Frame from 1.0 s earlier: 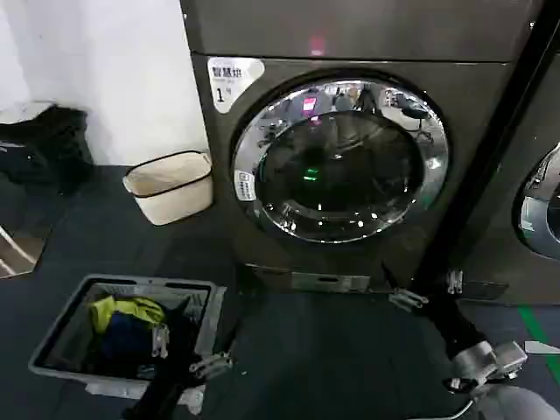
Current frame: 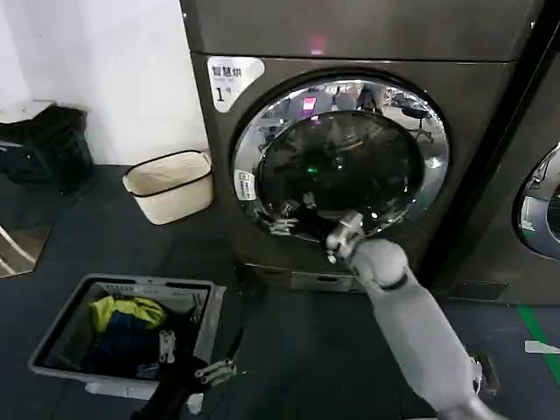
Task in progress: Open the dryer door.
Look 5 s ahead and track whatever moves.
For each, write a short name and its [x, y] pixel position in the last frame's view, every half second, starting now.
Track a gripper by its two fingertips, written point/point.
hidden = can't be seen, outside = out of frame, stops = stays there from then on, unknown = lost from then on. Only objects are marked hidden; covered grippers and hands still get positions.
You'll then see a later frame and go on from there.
round glass dryer door: [340, 161] [341, 160] [340, 166] [340, 184] [349, 202] [363, 215] [382, 229] [422, 251] [458, 263] [489, 261] [518, 255]
robot's left gripper: [224, 300]/[262, 320] [225, 301]/[262, 321] [230, 302]/[266, 323] [192, 274]/[225, 286] [196, 237]/[226, 256] [227, 207]/[249, 230] [292, 212]/[310, 240] [347, 253]/[364, 288] [392, 285]/[408, 327] [463, 308]/[479, 359] [535, 302]/[556, 354]
robot's right gripper: [253, 206]/[275, 188] [237, 206]/[258, 187] [233, 219]/[252, 200] [252, 265]/[262, 236] [279, 321]/[281, 281] [340, 338]/[338, 293] [454, 265]/[474, 235] outside outside outside outside

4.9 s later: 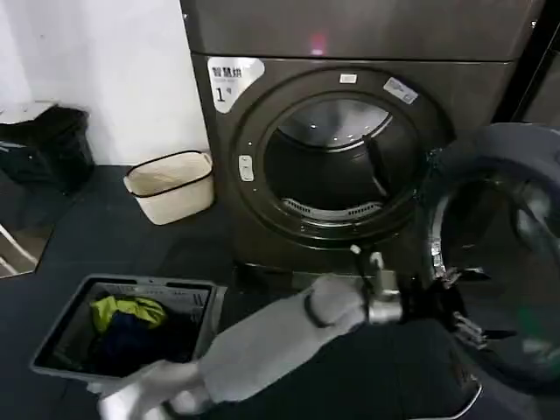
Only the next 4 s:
round glass dryer door: [514, 257] [533, 247] [537, 243] stops
robot's left gripper: [522, 305]/[541, 358] [526, 279]/[545, 325] [496, 264]/[515, 303] outside [396, 256]/[410, 301] [264, 285]/[271, 321] [165, 295]/[165, 329] [126, 297]/[122, 331] [117, 299]/[110, 333]

